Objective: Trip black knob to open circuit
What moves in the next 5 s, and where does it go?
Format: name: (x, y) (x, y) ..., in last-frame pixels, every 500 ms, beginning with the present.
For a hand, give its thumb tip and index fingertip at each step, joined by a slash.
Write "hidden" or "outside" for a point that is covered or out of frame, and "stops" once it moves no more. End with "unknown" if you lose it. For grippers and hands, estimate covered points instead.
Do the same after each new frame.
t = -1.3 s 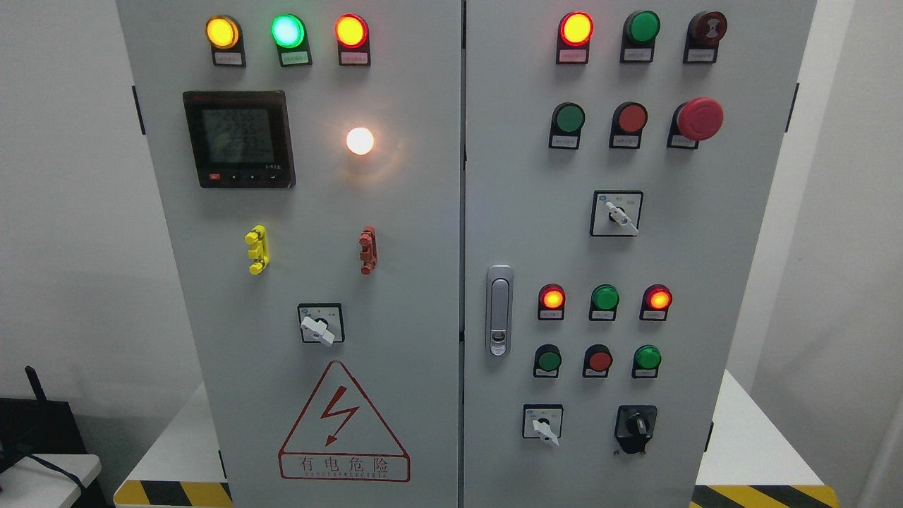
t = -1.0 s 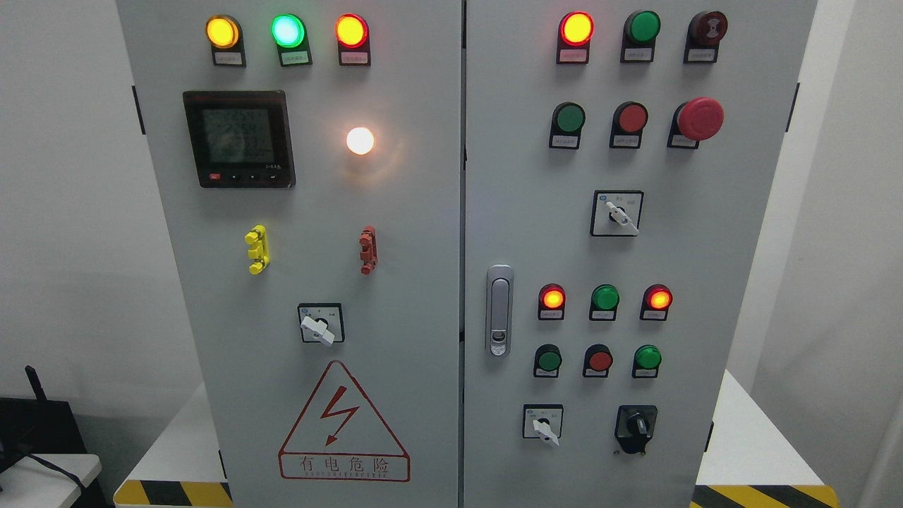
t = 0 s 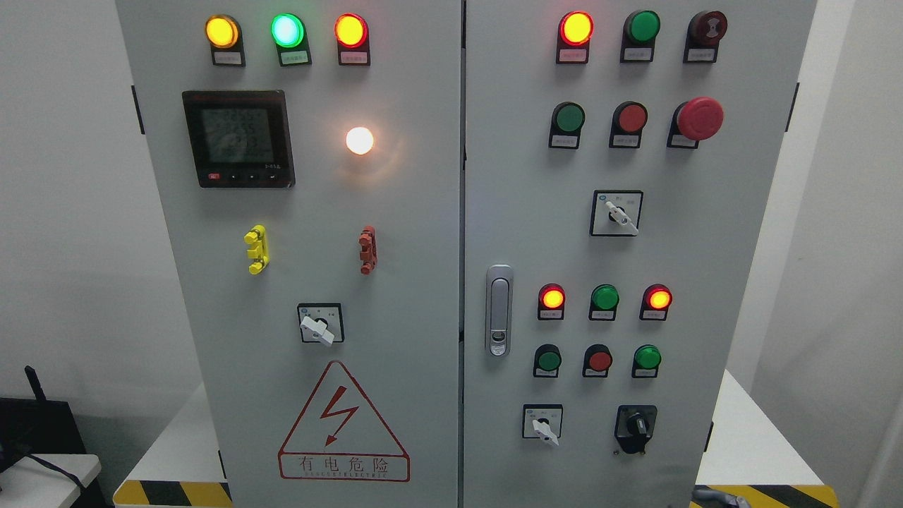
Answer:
right robot hand: (674, 507)/(696, 490) (660, 490)/(680, 474) (645, 474)/(665, 460) (642, 464)/(659, 453) (640, 458)/(655, 447) (637, 455)/(653, 444) (635, 452)/(650, 442) (632, 449)/(647, 440) (629, 446)/(643, 439) stops

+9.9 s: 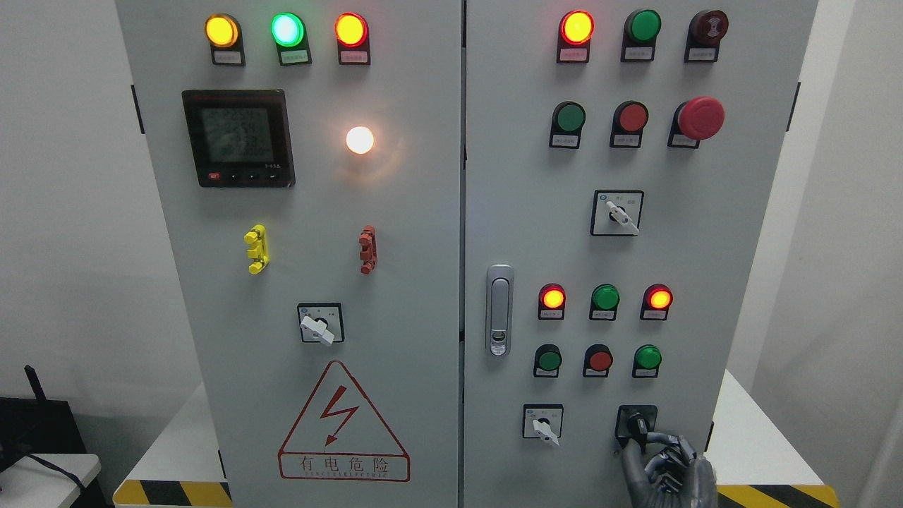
black rotary knob: (639, 430) (637, 430) (636, 430) (634, 429) (632, 429) (632, 429) (630, 427) (626, 426) (623, 426) stops
right robot hand: (629, 442)/(642, 437) (629, 441)/(642, 437) (628, 440)/(640, 437) (626, 440)/(639, 437) (624, 440)/(638, 437) (623, 440)/(638, 437) (620, 439)/(636, 436) (615, 437)/(632, 435) (612, 437)/(630, 435) stops

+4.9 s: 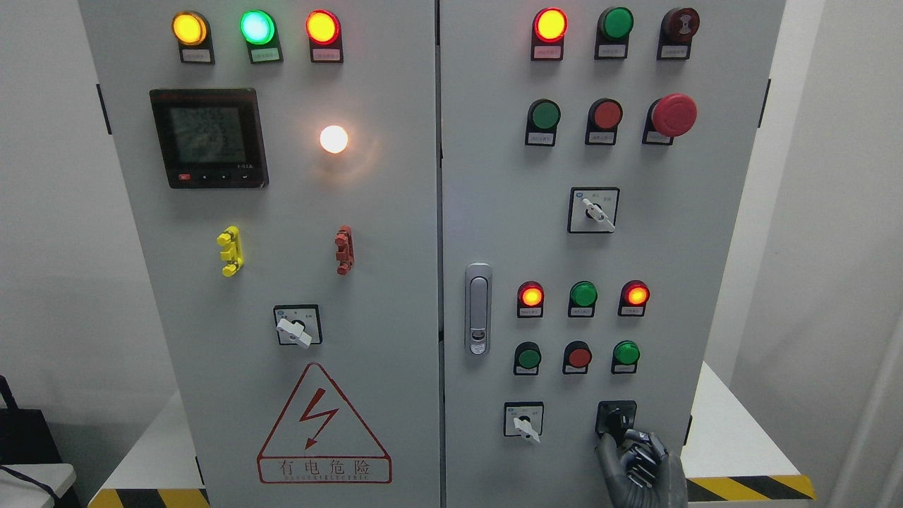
black rotary knob: (617, 425) (615, 424) (613, 423) (611, 423) (609, 422) (606, 422) (604, 422) stops
right robot hand: (607, 435)/(624, 433) (604, 434)/(622, 433) (602, 433)/(621, 432) (599, 432)/(619, 431) (596, 432)/(617, 430) (594, 431)/(615, 430) (591, 430)/(612, 429) stops

